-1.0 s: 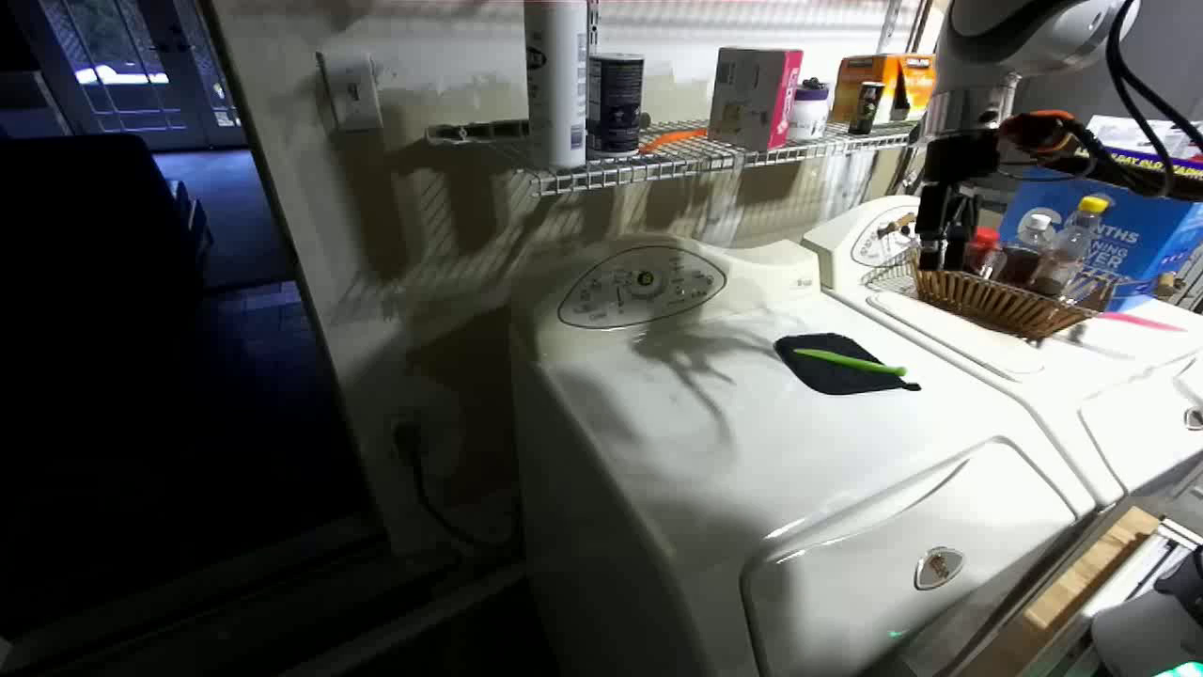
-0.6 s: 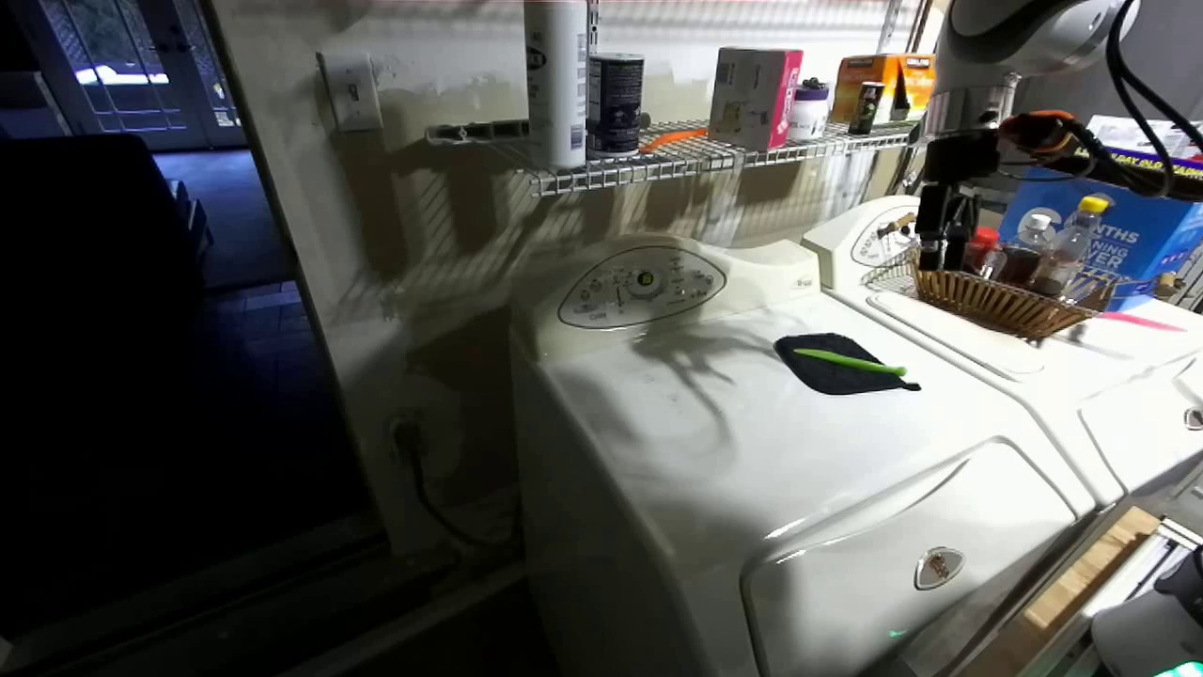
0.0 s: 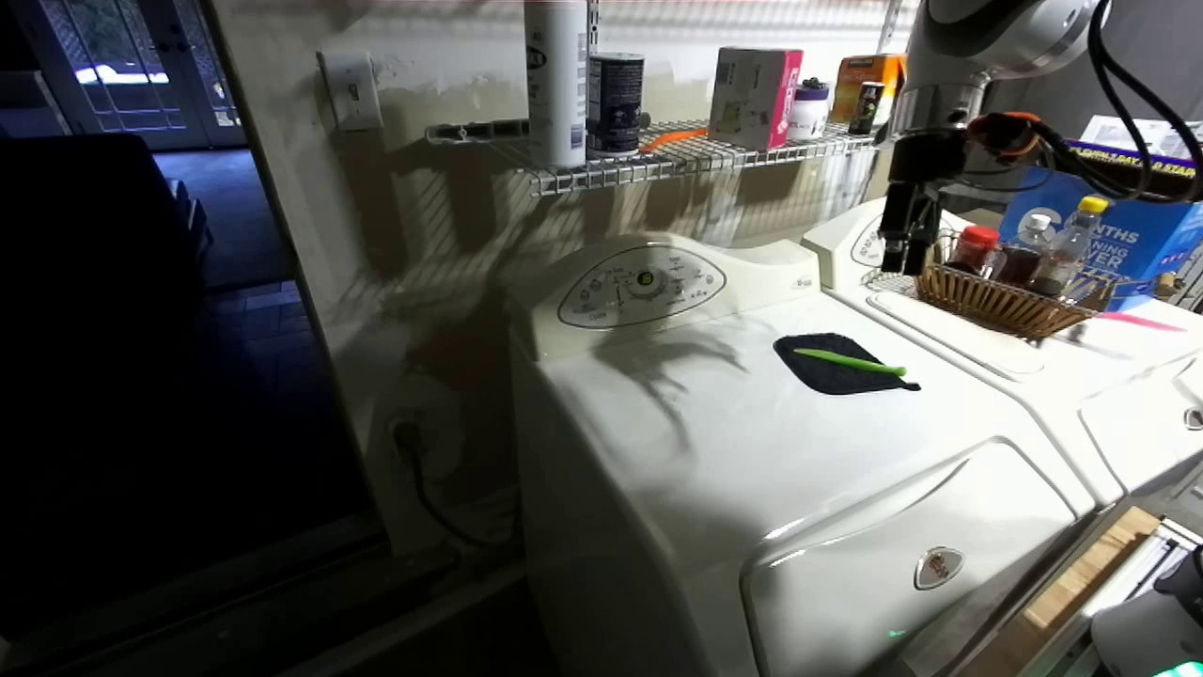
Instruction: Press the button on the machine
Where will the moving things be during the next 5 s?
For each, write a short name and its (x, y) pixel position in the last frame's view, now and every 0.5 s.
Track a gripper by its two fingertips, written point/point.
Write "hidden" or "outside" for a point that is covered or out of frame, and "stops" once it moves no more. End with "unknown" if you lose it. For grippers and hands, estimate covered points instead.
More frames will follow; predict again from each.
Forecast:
gripper: (914, 275)/(893, 272) (834, 280)/(807, 266) (787, 293)/(754, 281) (775, 296)/(743, 286) (750, 298)/(719, 285) (686, 323)/(666, 315) (640, 324)/(639, 324) (628, 322)/(628, 322) stops

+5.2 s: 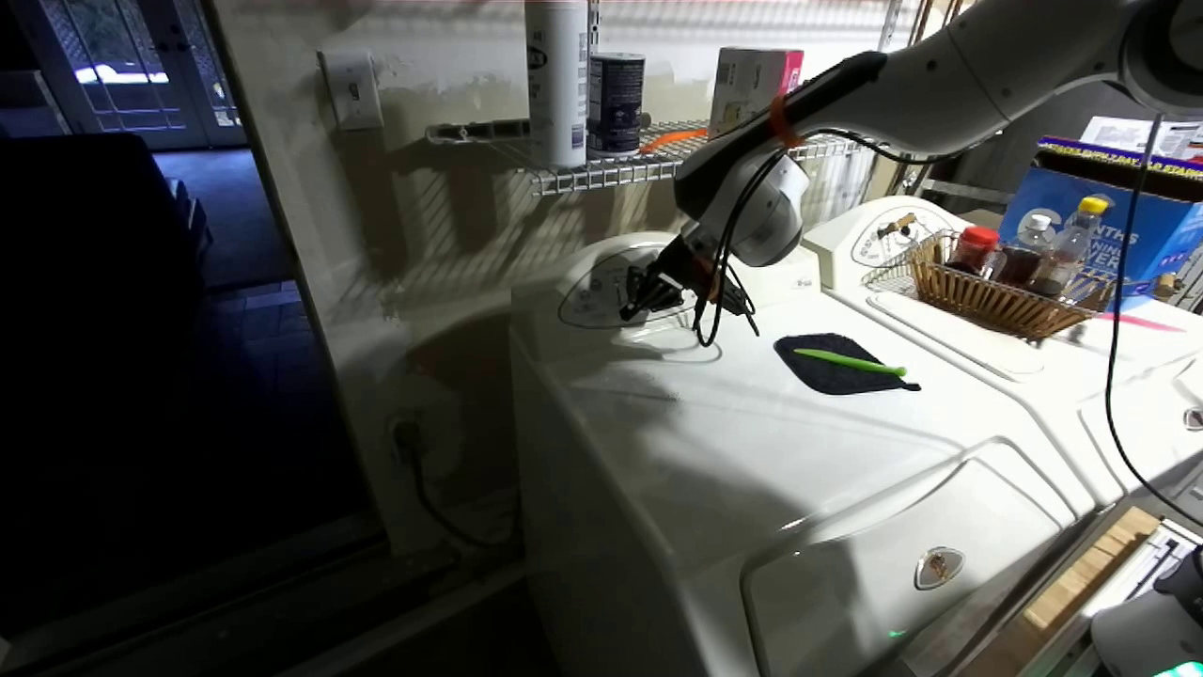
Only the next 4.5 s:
gripper: (624, 317)/(624, 317) (625, 316)/(625, 316) (624, 316)/(624, 316) (624, 317)/(624, 317) (624, 316)/(623, 316) (622, 316)/(622, 316) (621, 316)/(621, 316) (621, 310)/(611, 305) (729, 279)/(697, 275) (801, 233)/(757, 246)

